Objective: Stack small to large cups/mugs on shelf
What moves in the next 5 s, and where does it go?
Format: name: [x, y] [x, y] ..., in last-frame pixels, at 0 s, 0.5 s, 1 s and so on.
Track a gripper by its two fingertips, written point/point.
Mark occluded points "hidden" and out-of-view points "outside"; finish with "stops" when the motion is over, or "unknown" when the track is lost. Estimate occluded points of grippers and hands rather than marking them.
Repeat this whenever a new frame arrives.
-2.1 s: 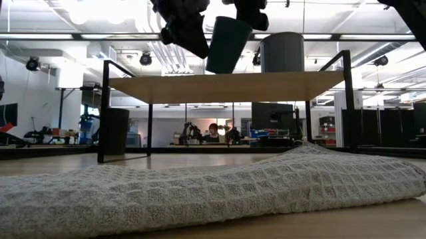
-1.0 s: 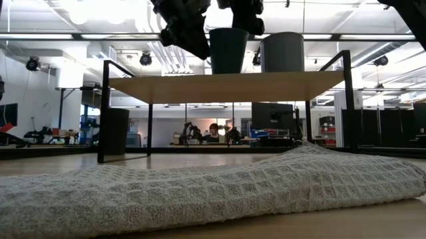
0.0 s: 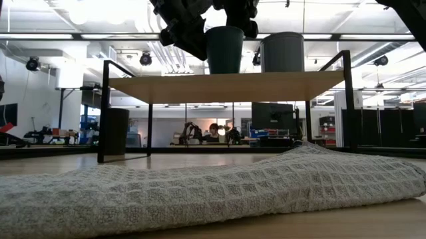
tall black cup: [115, 131] [115, 131] [115, 131] [115, 131] [115, 131] [115, 131] [115, 131] [115, 131] [106, 114] [113, 73] [139, 32]
robot's left gripper: [205, 58]/[208, 56] [198, 60]/[202, 59] [147, 44]/[150, 43] [120, 68]/[124, 67] [124, 95]/[127, 96] [122, 103]/[126, 103] [126, 107]/[129, 107] [121, 116]/[125, 116] [116, 107]/[116, 107] [106, 59]/[106, 59] [132, 7]/[132, 7]
robot's right gripper: [226, 44]/[226, 45] [227, 38]/[227, 38] [241, 8]/[241, 9] outside [254, 0]/[255, 1] stops

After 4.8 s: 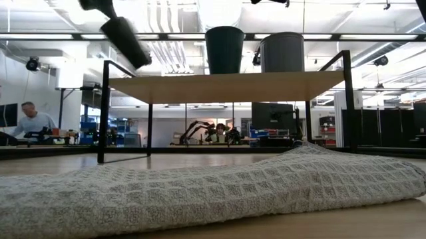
tall black cup: [126, 42] [159, 16] [164, 21] [164, 28] [165, 35] [166, 42] [167, 44] stops
robot's left gripper: [119, 26]/[119, 26] outside outside [149, 19]/[149, 19] [155, 19]/[155, 19] [156, 20]/[156, 20] [163, 24]/[163, 24] [168, 24]/[168, 24] [169, 24]/[169, 24] [173, 24]/[171, 21] [175, 26]/[173, 24]
robot's right gripper: [253, 3]/[253, 4] [253, 3]/[253, 4] [243, 0]/[243, 1] outside outside [188, 21]/[189, 22] [189, 34]/[189, 35] [189, 38]/[189, 39] [188, 37]/[189, 38] [188, 36]/[188, 37] [194, 38]/[194, 38]

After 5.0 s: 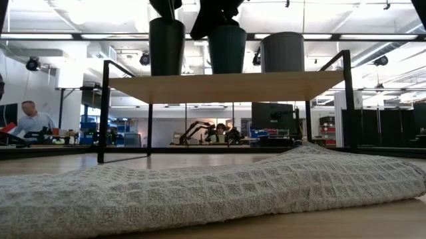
robot's left gripper: [175, 26]/[173, 24] [176, 26]/[174, 24] [178, 22]/[176, 20] outside outside outside outside outside outside outside [101, 15]/[97, 9]
robot's right gripper: [194, 38]/[194, 38] [194, 31]/[195, 32] outside/[195, 1] outside outside outside outside outside outside [348, 4]/[347, 5] [347, 8]/[346, 10]

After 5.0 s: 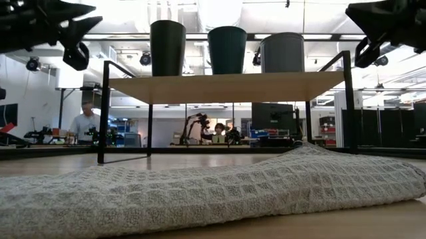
robot's left gripper: [101, 15]/[97, 9] [103, 31]/[99, 25] [103, 33]/[99, 27] [104, 37]/[101, 31] stops
robot's right gripper: [347, 8]/[346, 10] [345, 16]/[344, 17] [344, 27]/[343, 28] [343, 40]/[342, 41] [342, 53]/[342, 54] stops

